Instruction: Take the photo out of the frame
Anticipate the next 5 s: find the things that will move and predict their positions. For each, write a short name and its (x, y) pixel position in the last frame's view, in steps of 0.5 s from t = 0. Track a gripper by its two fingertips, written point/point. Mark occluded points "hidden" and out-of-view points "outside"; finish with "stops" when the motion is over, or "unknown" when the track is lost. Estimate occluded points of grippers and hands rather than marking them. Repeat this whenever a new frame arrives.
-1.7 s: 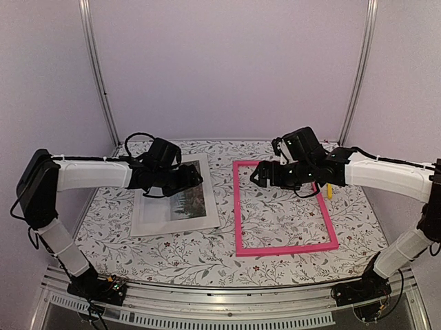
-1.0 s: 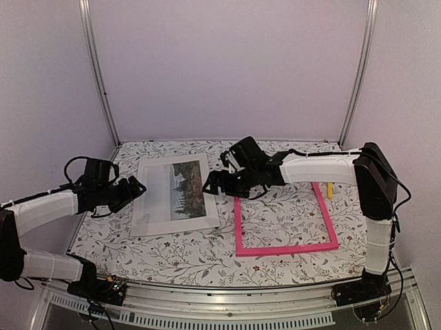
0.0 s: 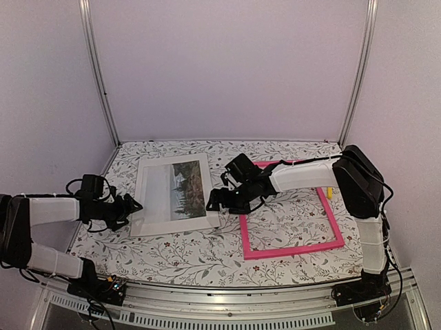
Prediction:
robot's left gripper: (128, 221)/(142, 207) (125, 218)/(140, 205) (133, 217)/(148, 205) (134, 215)/(149, 204) (134, 215)/(149, 203) (134, 215)/(149, 203) (134, 214)/(149, 203) (134, 214)/(149, 203) (134, 214)/(149, 203) (133, 215)/(149, 203) (129, 205)/(146, 193)
robot's right gripper: (207, 210)/(229, 213) (201, 214)/(224, 218) (201, 214)/(223, 218) (198, 214)/(220, 219) (199, 212)/(219, 219) (200, 208)/(218, 217) (203, 208)/(218, 218) (204, 208)/(215, 219) (204, 207)/(211, 215) (208, 214)/(208, 215) (210, 213)/(210, 214)

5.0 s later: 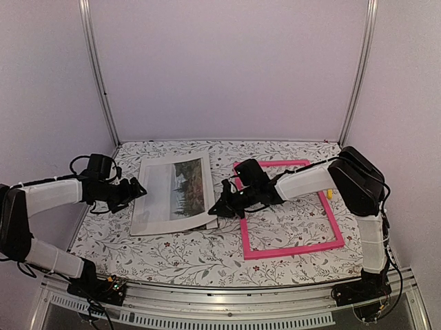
white mat border: (174, 192) (177, 191) (188, 191) (211, 194) (234, 196) (255, 197) (261, 200) stops
robot's left gripper: (129, 204)/(146, 192) (133, 203)/(150, 191) (139, 211)/(155, 198) (139, 209)/(155, 196) (138, 209)/(154, 196) (136, 209)/(153, 196) (134, 209)/(151, 197) (134, 209)/(151, 197) (133, 210)/(150, 198) (130, 214)/(148, 201) (130, 212)/(148, 199)
robot's right gripper: (210, 213)/(210, 213) (212, 206)/(212, 206) (224, 207)/(224, 207) (252, 210)/(252, 210) (278, 220)/(278, 220) (297, 223)/(297, 223) (304, 228)/(305, 228) (305, 223)/(308, 225) (302, 219)/(319, 225) (302, 199)/(320, 207) (267, 174)/(285, 181)

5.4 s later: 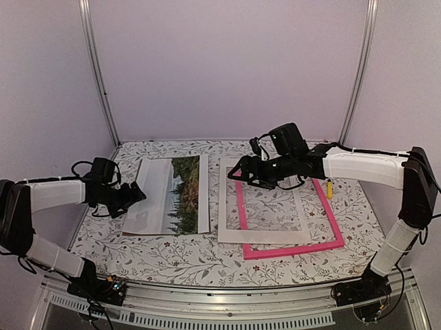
landscape photo: (170, 195) (170, 195) (170, 195) (170, 195) (170, 194) (169, 194) (169, 194) (174, 193) (197, 193) (225, 197) (243, 198)
robot's left gripper: (127, 210)/(146, 197) (126, 215)/(144, 202) (128, 222)/(145, 209) (128, 222)/(145, 208) (128, 222)/(145, 208) (127, 222)/(145, 208) (127, 222)/(145, 209) (127, 201)/(145, 189) (135, 199)/(153, 188) (142, 198)/(161, 188) (145, 198)/(164, 189)
robot's right gripper: (229, 177)/(247, 183) (201, 189)/(220, 195) (196, 194)/(216, 198) (193, 200)/(212, 203) (190, 202)/(208, 206) (187, 200)/(202, 204) (194, 202)/(196, 202) (198, 198)/(199, 198) (227, 194)/(228, 194) (259, 200)/(259, 200) (280, 202)/(280, 202)

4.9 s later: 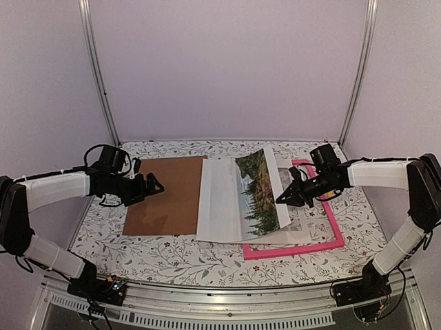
landscape photo: (241, 197) (252, 200) (256, 201) stops
robot's left gripper: (145, 198)/(164, 189) (146, 197)/(165, 189) (147, 197)/(166, 189) (148, 194)/(167, 186) (149, 195)/(168, 187) (149, 195)/(168, 187) (148, 194)/(167, 186) (148, 186)/(169, 179) (135, 168)/(157, 162) (130, 168)/(153, 166) (124, 173)/(147, 173)
robot's right gripper: (278, 202)/(278, 202) (289, 211)/(289, 211) (294, 211)/(294, 211) (296, 212)/(296, 212) (296, 210)/(296, 210) (292, 208)/(302, 212) (296, 198)/(317, 205) (308, 175)/(330, 183) (319, 160)/(341, 167) (325, 160)/(348, 164) (339, 172)/(362, 177)

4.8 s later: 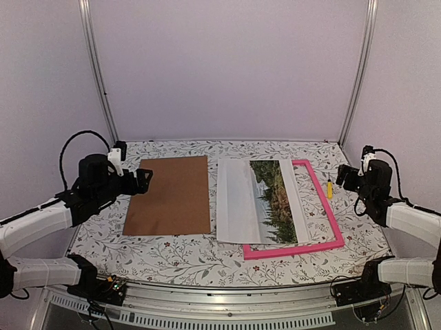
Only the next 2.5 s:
robot's left gripper: (128, 171)/(151, 172) (112, 175)/(135, 173) (89, 182)/(113, 177) (95, 178)/(118, 175) (95, 172)/(119, 169) (95, 172)/(119, 169)

